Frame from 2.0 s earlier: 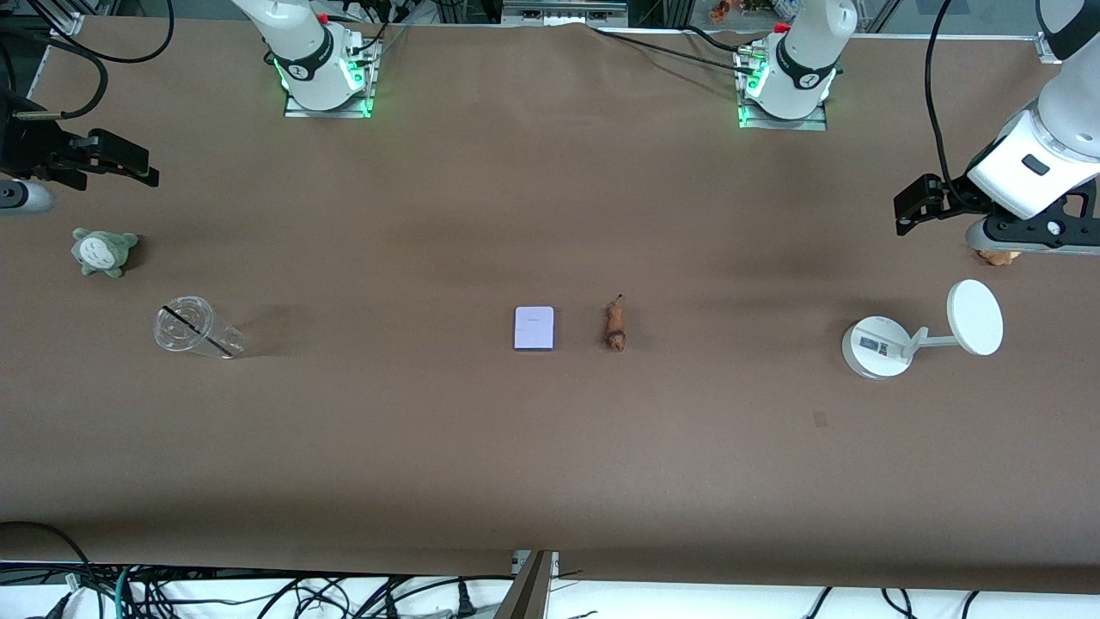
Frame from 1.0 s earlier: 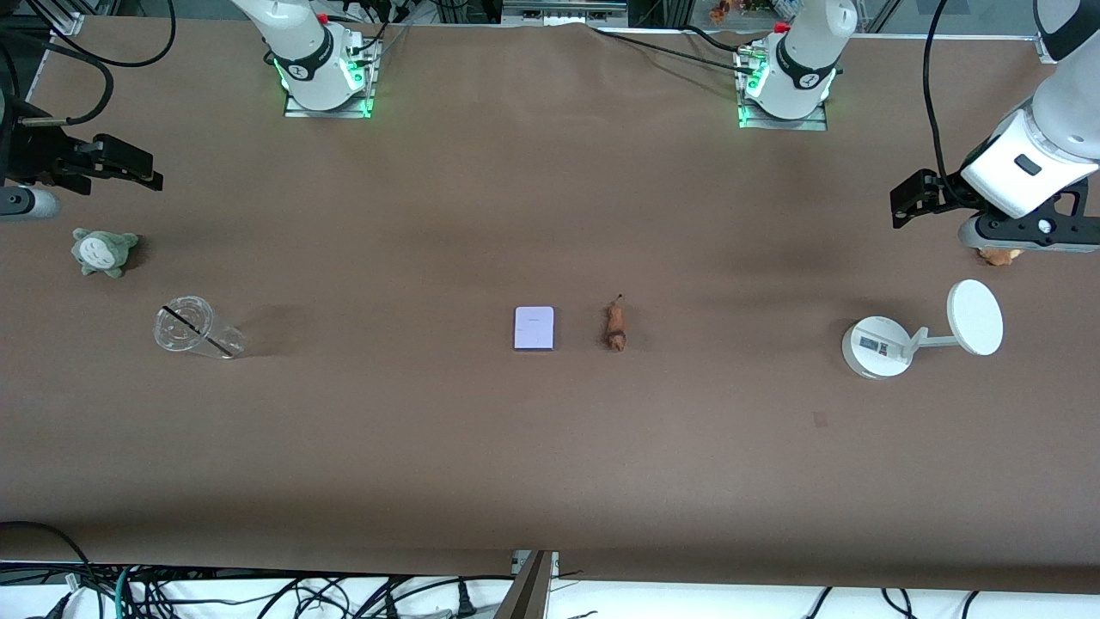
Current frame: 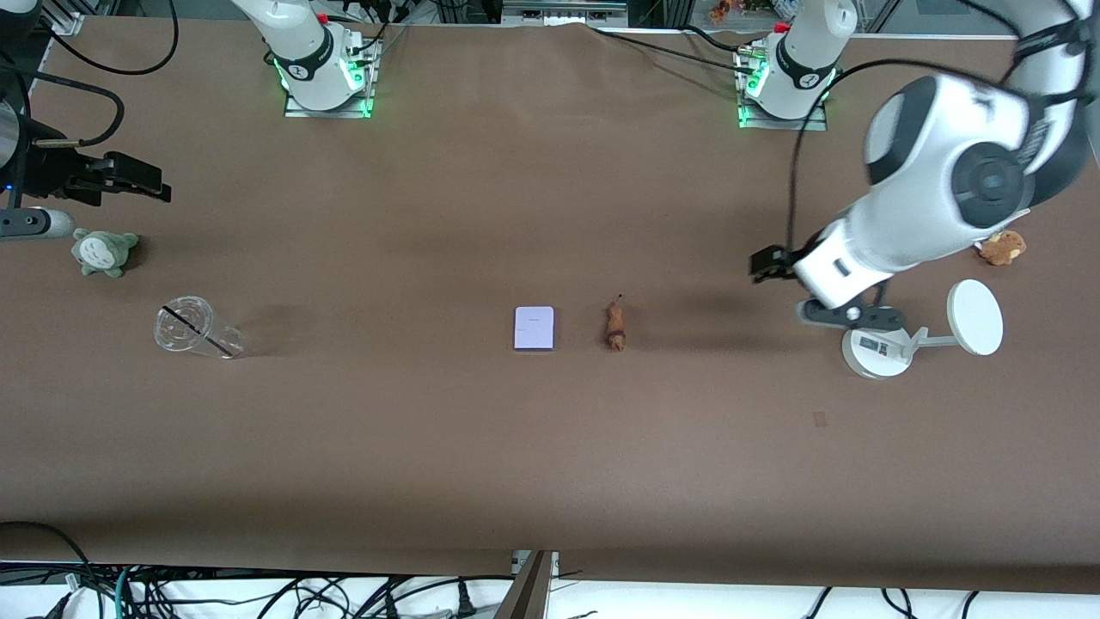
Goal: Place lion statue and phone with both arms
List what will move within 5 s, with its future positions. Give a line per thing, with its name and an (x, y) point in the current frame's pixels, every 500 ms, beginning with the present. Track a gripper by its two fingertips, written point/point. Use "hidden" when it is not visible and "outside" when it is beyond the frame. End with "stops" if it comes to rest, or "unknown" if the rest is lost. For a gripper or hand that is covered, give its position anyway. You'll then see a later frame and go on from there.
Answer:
small brown lion statue: (615, 325) (615, 325) hidden hidden hidden hidden hidden (829, 325) (818, 334) (806, 343) (800, 344)
robot's left gripper: (759, 275)/(815, 282) (641, 316)/(692, 319) (601, 326)/(647, 330) (597, 330)/(638, 333) (613, 333)/(631, 334) (704, 332)/(725, 332) (800, 331)/(821, 333) (826, 333)/(847, 334) (812, 349)/(831, 352) (799, 351)/(817, 354) (791, 349)/(808, 352)
robot's right gripper: (102, 199)/(166, 196) (106, 199)/(172, 196) (106, 199)/(172, 196) (106, 199)/(172, 195) (106, 199)/(172, 195) (141, 198)/(208, 194) (290, 222)/(354, 218) (400, 278)/(456, 276) (483, 316)/(532, 313) (496, 336)/(541, 333) (504, 338)/(548, 334)

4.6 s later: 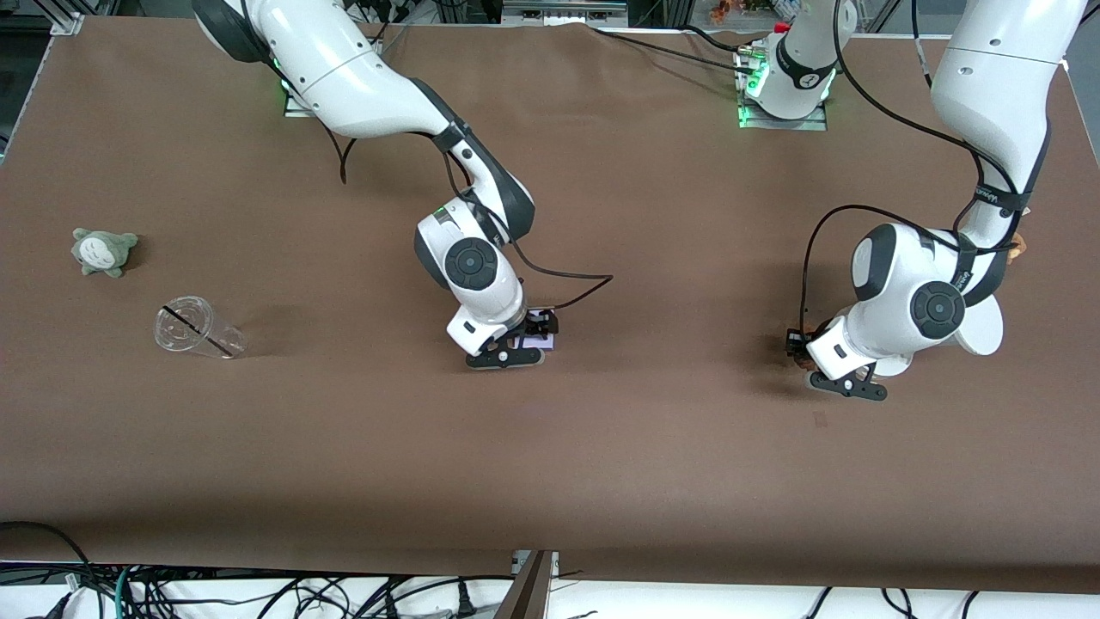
lavender folded phone: (534, 327) (534, 327) (534, 327) (524, 332) (511, 339) (434, 334) (327, 323) (290, 327) (284, 342) (287, 350) (290, 354)
robot's left gripper: (791, 350)/(808, 354) (788, 348)/(809, 352) (776, 345)/(821, 355) (806, 319)/(862, 330) (894, 271)/(964, 279) (917, 274)/(989, 275) (910, 241)/(981, 241) (905, 238)/(975, 238) stops
robot's right gripper: (498, 339)/(543, 336) (506, 338)/(549, 333) (509, 338)/(553, 333) (513, 338)/(556, 333) (510, 345)/(547, 342) (412, 342)/(456, 342) (287, 325)/(336, 325) (263, 340)/(307, 339) (264, 350)/(304, 347) (270, 359)/(308, 356) (270, 361)/(309, 358)

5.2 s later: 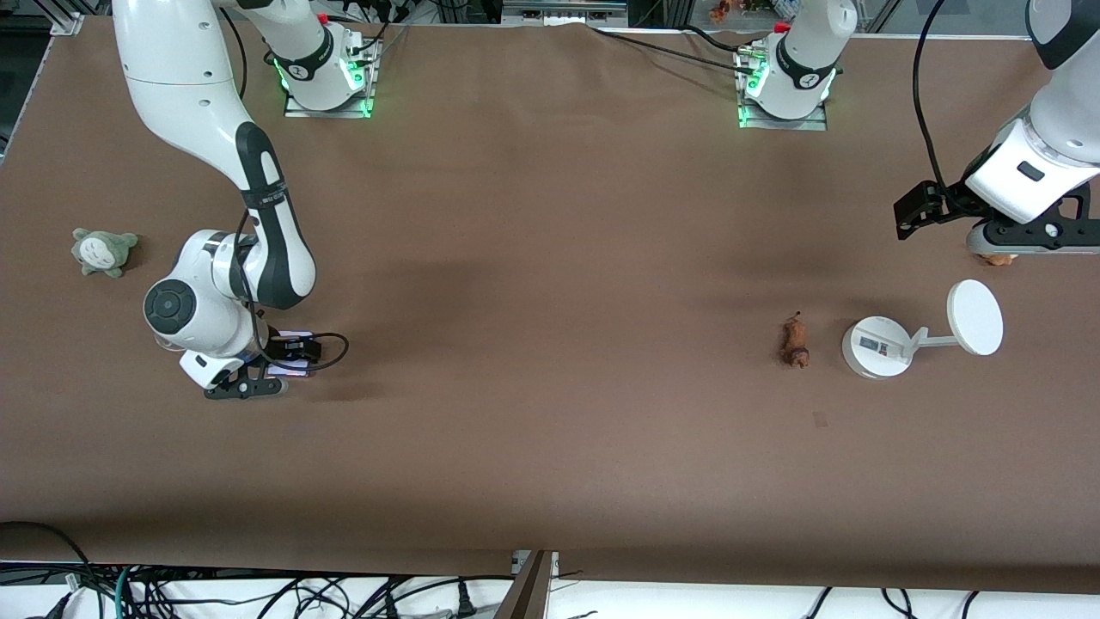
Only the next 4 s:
robot's right gripper: (267, 362)/(312, 358) (267, 356)/(313, 351) (231, 319)/(283, 313) (150, 260)/(214, 254) (112, 248)/(179, 244) (118, 245)/(186, 241) (93, 201)/(161, 196) (82, 172)/(147, 170) (85, 171)/(150, 167)

